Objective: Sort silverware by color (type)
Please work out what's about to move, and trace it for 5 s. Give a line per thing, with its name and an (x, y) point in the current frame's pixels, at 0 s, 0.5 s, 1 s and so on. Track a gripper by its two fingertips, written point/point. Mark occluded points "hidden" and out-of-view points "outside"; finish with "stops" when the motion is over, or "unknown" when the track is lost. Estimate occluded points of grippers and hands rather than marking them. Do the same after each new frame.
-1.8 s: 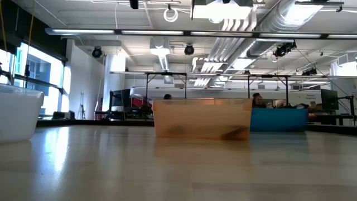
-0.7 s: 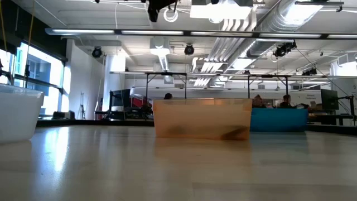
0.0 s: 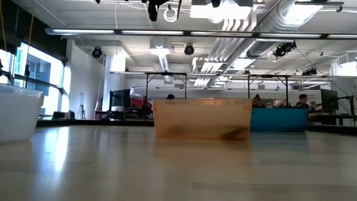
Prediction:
robot's left gripper: outside (183, 1)/(183, 0) (154, 6)/(154, 5) outside outside outside outside outside outside outside outside
robot's right gripper: outside outside outside outside outside outside outside outside outside/(223, 1) outside/(218, 10) outside/(217, 4)

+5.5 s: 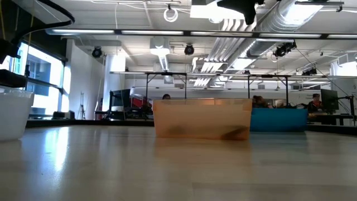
robot's left gripper: outside outside (66, 10)/outside outside outside outside outside outside outside outside outside
robot's right gripper: outside/(217, 4) outside/(217, 4) outside/(217, 2) outside outside stops

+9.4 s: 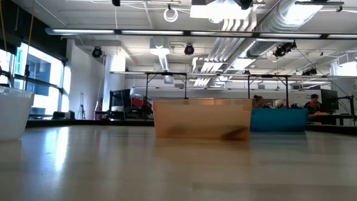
robot's left gripper: outside outside outside outside outside outside outside outside (106, 10)/(106, 10) (99, 18)/(99, 18) (97, 27)/(97, 27)

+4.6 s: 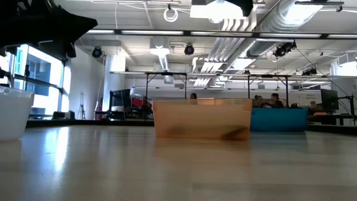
robot's left gripper: (99, 23)/(99, 23) (97, 32)/(97, 32) (96, 44)/(96, 44) (96, 51)/(96, 51) stops
robot's right gripper: outside outside outside outside outside/(217, 3) outside/(217, 3) outside/(217, 3) outside/(217, 3) outside/(217, 3) outside outside

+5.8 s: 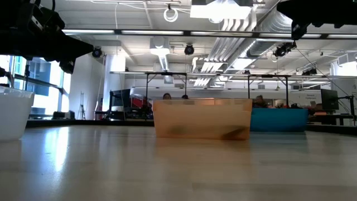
robot's right gripper: (275, 8)/(275, 8) (273, 27)/(273, 27) (272, 44)/(272, 44) (279, 41)/(279, 41) (278, 50)/(278, 50) stops

